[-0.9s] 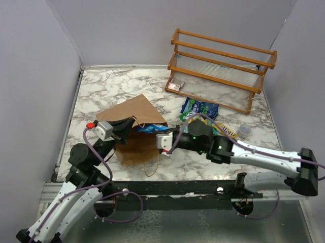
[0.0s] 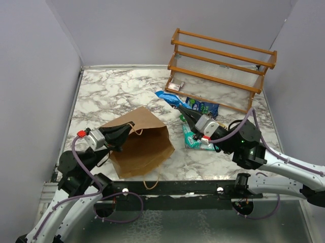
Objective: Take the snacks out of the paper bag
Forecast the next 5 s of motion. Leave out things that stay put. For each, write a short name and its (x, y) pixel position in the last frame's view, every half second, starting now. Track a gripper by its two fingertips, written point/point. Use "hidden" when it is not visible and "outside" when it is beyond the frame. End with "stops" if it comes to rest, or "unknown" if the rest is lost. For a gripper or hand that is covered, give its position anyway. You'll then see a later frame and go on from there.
brown paper bag: (139, 143) (147, 149) (150, 150) (157, 120) (134, 110) (120, 115) stops
small bright blue snack packet: (172, 100) (177, 96) (182, 93) (196, 82) (191, 83) (183, 89) (195, 93) (226, 106) (223, 119) (219, 125) (219, 125)
left gripper: (132, 123)/(133, 125) (141, 127)/(141, 130) (149, 122)/(149, 124) (142, 79)/(144, 81) (110, 89)/(112, 91) (100, 102)/(103, 103) (100, 101)/(103, 102) (89, 103)/(103, 99) (85, 102)/(99, 96) (85, 99)/(96, 91) (90, 93)/(97, 95)
right gripper: (178, 107)/(180, 105) (181, 103)/(184, 101) (186, 100)/(189, 98) (196, 90)/(200, 89) (193, 91)/(197, 89) (185, 96)/(188, 95) (198, 97)/(201, 95) (226, 109)/(229, 107) (224, 123)/(227, 119) (221, 130)/(225, 119) (210, 111)/(221, 101)

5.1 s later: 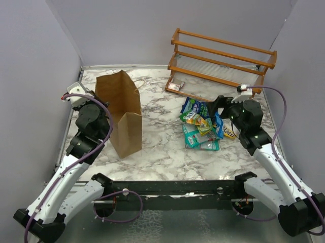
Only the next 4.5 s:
brown paper bag: (120, 114) (120, 115) (147, 122) (145, 132) (143, 129) (142, 124) (138, 124) stops
left gripper: (91, 92)/(98, 97) (124, 86)/(128, 88) (153, 119)/(154, 121) (146, 117)/(148, 119) (133, 89)/(137, 91) (122, 82)/(130, 85) (104, 82)/(122, 83) (71, 73)/(99, 70) (64, 70)/(94, 68) (67, 71)/(97, 69)
right gripper: (207, 106)/(220, 96) (194, 110)/(212, 98) (192, 117)/(206, 106) (193, 119)/(208, 108) (201, 113)/(219, 103) (209, 104)/(229, 97) (217, 98)/(239, 92) (242, 87)/(269, 82) (258, 81)/(289, 78) (258, 80)/(288, 78)

